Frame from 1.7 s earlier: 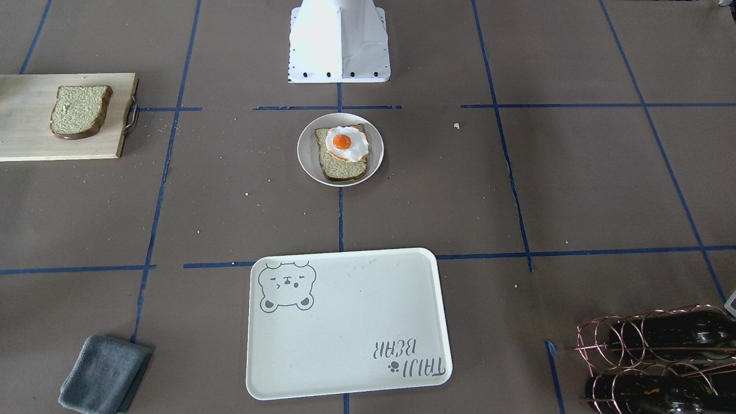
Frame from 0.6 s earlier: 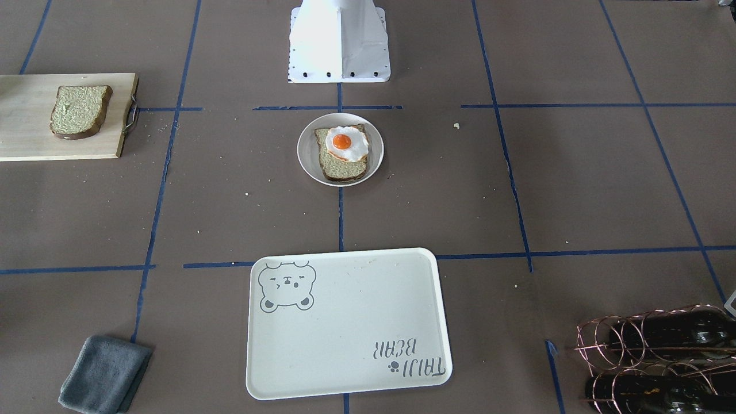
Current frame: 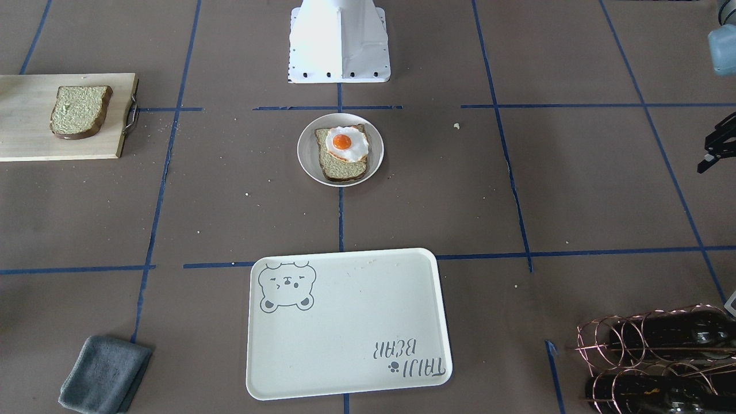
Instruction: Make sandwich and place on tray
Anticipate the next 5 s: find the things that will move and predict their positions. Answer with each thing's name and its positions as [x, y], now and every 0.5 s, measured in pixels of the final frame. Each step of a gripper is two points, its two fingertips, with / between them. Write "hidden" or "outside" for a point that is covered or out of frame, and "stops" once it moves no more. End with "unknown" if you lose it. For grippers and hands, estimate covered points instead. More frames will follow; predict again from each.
robot's left gripper: outside/[700, 170] [669, 197]/[622, 175] [579, 189]/[537, 173] [551, 184]/[511, 169] stops
robot's right gripper: outside outside [18, 134]/outside [60, 118]/[24, 120] [75, 108]/[42, 109] [70, 105]/[40, 106] [74, 114]/[48, 115] [74, 110]/[50, 112] [74, 109]/[51, 111] [69, 110]/[59, 111] [69, 107]/[63, 107]

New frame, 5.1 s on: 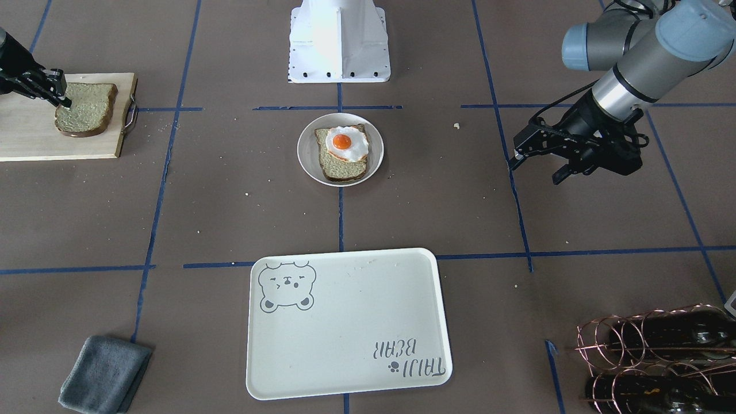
plain bread slice: [86, 108] [93, 106] [112, 114] [172, 139] [289, 146] [311, 146] [333, 146] [343, 147] stops
robot's left gripper: [552, 181]/[512, 167] [552, 181]/[512, 167] [551, 181]/[512, 167] [550, 181]/[511, 168] [550, 182]/[511, 169] [551, 183]/[512, 170] [551, 183]/[512, 171] [545, 184]/[506, 171] [485, 174]/[447, 164] [418, 154]/[385, 150] [397, 153]/[376, 151]
robot's right gripper: [70, 106]/[63, 107] [77, 103]/[72, 104] [89, 112]/[86, 113] [153, 143]/[150, 144] [275, 143]/[272, 144] [322, 142]/[319, 143] [328, 143]/[325, 144] [332, 143]/[314, 146] [305, 153]/[264, 155] [247, 175]/[201, 178] [234, 180]/[189, 183]

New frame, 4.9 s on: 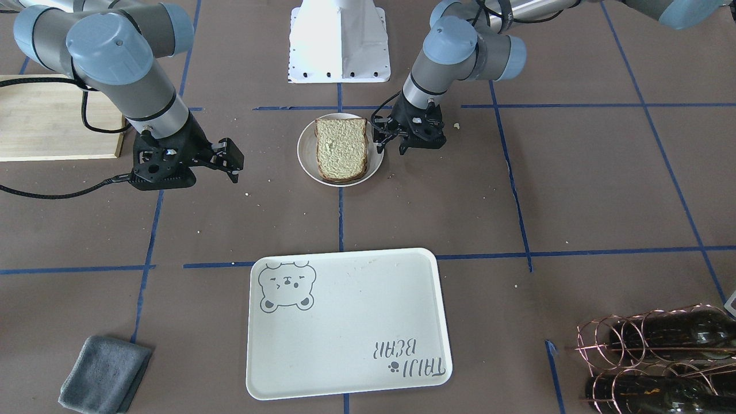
plain bread slice: [342, 148] [341, 148] [341, 148] [338, 154] [332, 167] [326, 180] [333, 219] [345, 274] [356, 322] stops
round white plate: [340, 149] [340, 149] [339, 149] [337, 155] [331, 167] [325, 179] [331, 217] [343, 270] [354, 318] stops
bread slice with fried egg: [342, 152] [341, 152] [341, 152] [338, 157] [333, 170] [327, 182] [333, 220] [346, 272] [356, 318] stops
robot's left gripper: [399, 153]/[378, 151] [389, 150]/[373, 149] [382, 150]/[372, 149] [376, 148]/[374, 148] [368, 146]/[366, 146] [367, 156]/[366, 156] [371, 216]/[369, 216] [387, 274]/[386, 275] [383, 278]/[381, 279] [424, 248]/[396, 260] [497, 223]/[453, 226]
robot's right gripper: [235, 180]/[189, 183] [234, 180]/[189, 183] [235, 179]/[190, 183] [235, 179]/[189, 183] [230, 181]/[184, 184] [196, 175]/[149, 180] [112, 188]/[60, 196] [20, 207]/outside [2, 209]/outside outside outside

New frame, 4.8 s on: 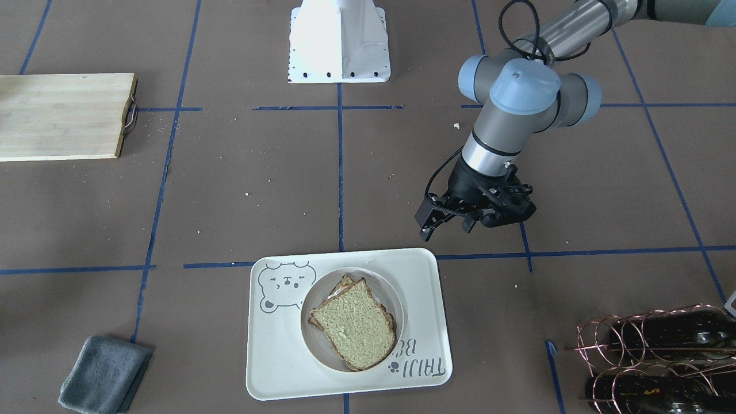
robot's left gripper: [460, 233]/[422, 240] [561, 221]/[512, 218] [713, 212]/[655, 201] outside outside outside outside stops

